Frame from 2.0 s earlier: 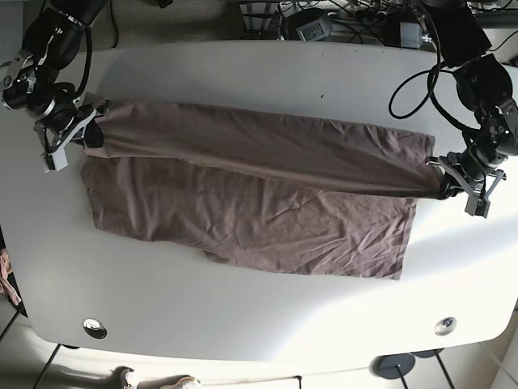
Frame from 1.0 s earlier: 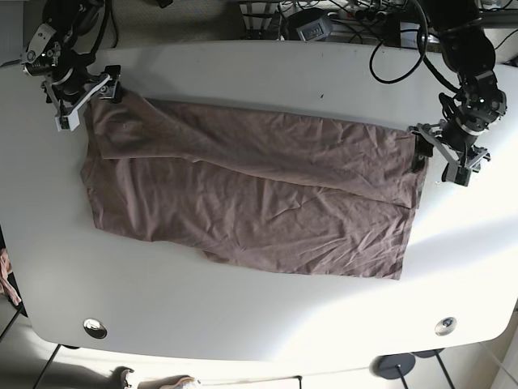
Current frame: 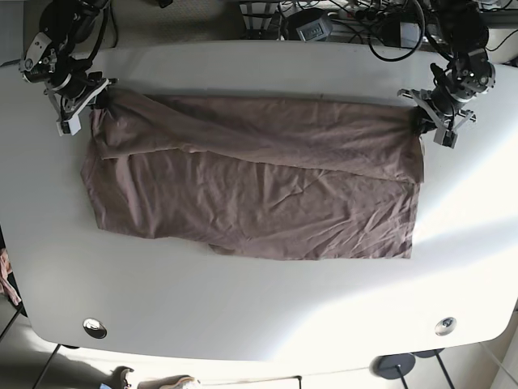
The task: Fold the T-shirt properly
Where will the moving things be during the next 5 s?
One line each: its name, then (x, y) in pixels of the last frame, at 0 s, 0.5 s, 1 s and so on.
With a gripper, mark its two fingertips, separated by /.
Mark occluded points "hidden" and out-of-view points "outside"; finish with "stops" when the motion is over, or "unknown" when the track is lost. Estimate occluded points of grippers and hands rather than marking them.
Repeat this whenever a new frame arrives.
mauve-brown T-shirt: (254, 173) (266, 139) (268, 131) (268, 131) (268, 131) (268, 131) (268, 131) (268, 131) (266, 135) (262, 144) (255, 124)
robot's left gripper: (419, 135)/(418, 134) (446, 92)/(445, 92) (468, 179)/(447, 173) (460, 197)/(439, 192) (471, 204)/(445, 214) (439, 211)/(415, 219) (413, 211)/(412, 211) (432, 207)/(415, 208) (418, 207)/(418, 207) (442, 228)/(441, 228) (447, 168)/(447, 168)
robot's right gripper: (103, 105)/(100, 105) (97, 75)/(95, 75) (112, 147)/(71, 154) (136, 198)/(103, 200) (130, 197)/(128, 198) (130, 197)/(129, 198) (130, 198)/(129, 198) (130, 198)/(129, 198) (130, 198)/(129, 198) (103, 220)/(101, 220) (94, 156)/(92, 157)

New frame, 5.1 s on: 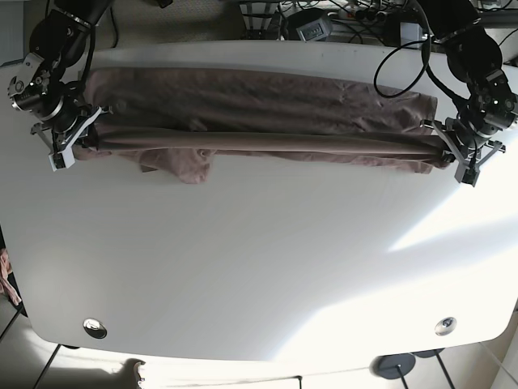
mauve-brown T-shirt: (254, 119) (254, 119) (254, 118) (254, 118) (253, 117) (253, 117) (253, 117) (253, 117) (253, 117) (253, 122) (254, 143)
robot's left gripper: (447, 160)/(446, 160) (456, 153)/(435, 146) (438, 152)/(416, 144) (424, 144)/(403, 136) (419, 144)/(400, 137) (429, 157)/(409, 149) (412, 152)/(392, 141) (408, 142)/(388, 133) (408, 143)/(389, 133) (403, 135)/(383, 124) (418, 149)/(401, 144)
robot's right gripper: (92, 145)/(90, 145) (117, 149)/(80, 157) (164, 165)/(132, 170) (149, 168)/(148, 168) (126, 129)/(124, 129) (114, 115)/(76, 116) (138, 104)/(112, 108) (111, 113)/(109, 113) (91, 127)/(66, 127) (134, 105)/(125, 106) (122, 144)/(115, 144)

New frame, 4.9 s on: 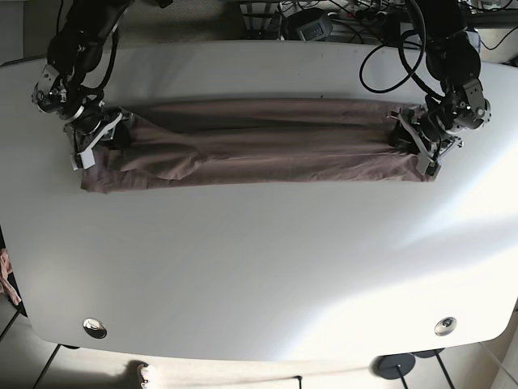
mauve-brown T-shirt: (253, 143) (255, 143) (255, 143) (239, 144) (221, 145) (215, 144) (214, 144) (212, 144) (210, 142) (210, 142) (216, 140)
robot's left gripper: (412, 150)/(396, 144) (470, 137)/(440, 137) (438, 140)/(416, 143) (403, 160)/(400, 159) (307, 142)/(304, 140) (257, 152)/(254, 149) (244, 155)/(222, 130) (301, 158)/(292, 150) (327, 151)/(319, 145) (325, 145)/(316, 140) (332, 145)/(324, 140)
robot's right gripper: (123, 144)/(116, 144) (125, 140)/(118, 140) (126, 140)/(119, 141) (126, 140)/(119, 141) (126, 141)/(119, 141) (127, 141)/(119, 141) (127, 141)/(119, 141) (127, 141)/(119, 141) (113, 150)/(86, 152) (81, 142)/(58, 130) (129, 161)/(107, 156)

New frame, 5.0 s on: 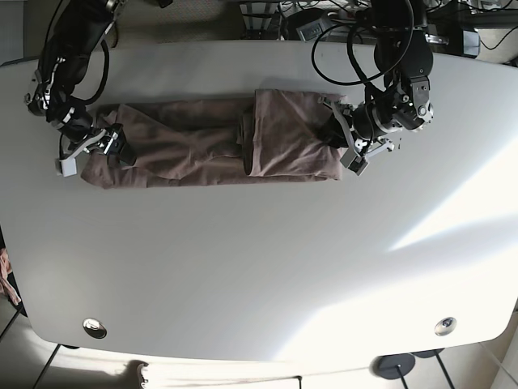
mauve-brown T-shirt: (216, 140) (228, 143) (240, 146) (250, 148) (251, 148) (252, 148) (255, 148) (254, 148) (254, 163) (255, 181) (255, 186)
robot's left gripper: (332, 145)/(324, 140) (334, 146)/(326, 141) (290, 165)/(282, 161) (293, 165)/(285, 161) (312, 188)/(303, 183) (418, 184)/(408, 181) (409, 184)/(399, 180) (304, 154)/(296, 146) (303, 149)/(296, 143) (301, 218)/(294, 213) (321, 265)/(313, 258)
robot's right gripper: (129, 161)/(107, 156) (105, 153)/(102, 153) (187, 151)/(184, 151) (263, 169)/(260, 170) (270, 179)/(242, 187) (274, 137)/(247, 146) (330, 143)/(304, 162) (202, 185)/(200, 186) (178, 185)/(175, 185) (189, 156)/(187, 157) (186, 155)/(183, 156)

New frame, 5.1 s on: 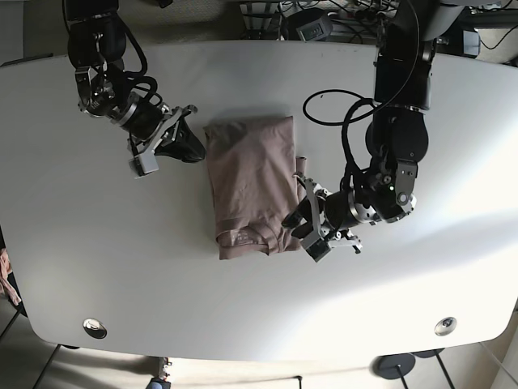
mauve-brown T-shirt: (255, 186) (256, 187) (260, 189) (320, 181) (393, 172) (466, 163) (494, 144) (505, 136) (505, 136) (505, 136) (500, 159)
navy T-shirt with white lettering: hidden hidden hidden hidden hidden hidden hidden hidden (245, 235) (257, 222) (257, 222)
robot's left gripper: (297, 236)/(290, 228) (279, 195)/(271, 190) (283, 230)/(274, 223) (276, 217)/(249, 208) (343, 203)/(315, 189) (489, 177)/(466, 162) outside (450, 218)/(422, 206) (394, 122)/(359, 112) (408, 144)/(373, 137) (403, 154)/(367, 149)
robot's right gripper: (198, 160)/(195, 162) (221, 161)/(218, 162) (210, 158)/(207, 159) (155, 184)/(151, 184) (158, 183)/(155, 183) (159, 184)/(155, 185) (159, 187)/(156, 187) (146, 185)/(142, 186) (146, 103)/(142, 104) (159, 124)/(145, 128) (220, 188)/(199, 201)

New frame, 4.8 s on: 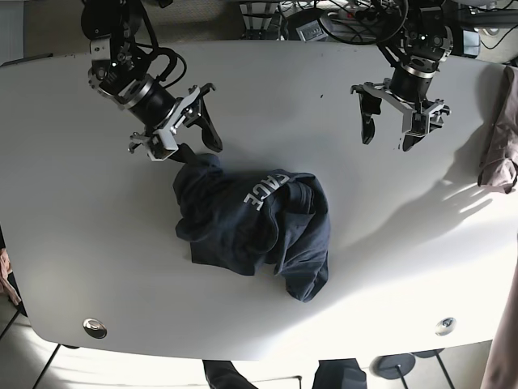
mauve-brown T-shirt: (505, 136) (491, 194) hidden hidden hidden hidden hidden hidden hidden hidden hidden
navy T-shirt with white lettering: (257, 222) (257, 222) (257, 223) (250, 235) (232, 267) (204, 304) (207, 311) (207, 312) (206, 314) (212, 301) (256, 313)
robot's left gripper: (406, 147)/(370, 141) (402, 151)/(367, 146) (401, 149)/(366, 144) (399, 144)/(365, 140) (362, 154)/(328, 145) (311, 158)/(277, 143) (291, 203)/(257, 193) (240, 227)/(211, 213) (237, 231)/(228, 226) (290, 255)/(288, 254) (434, 333)/(431, 333)
robot's right gripper: (217, 155)/(197, 168) (248, 207)/(227, 222) (285, 200)/(262, 217) (274, 210)/(272, 212) (221, 321)/(218, 322) outside outside outside outside outside outside

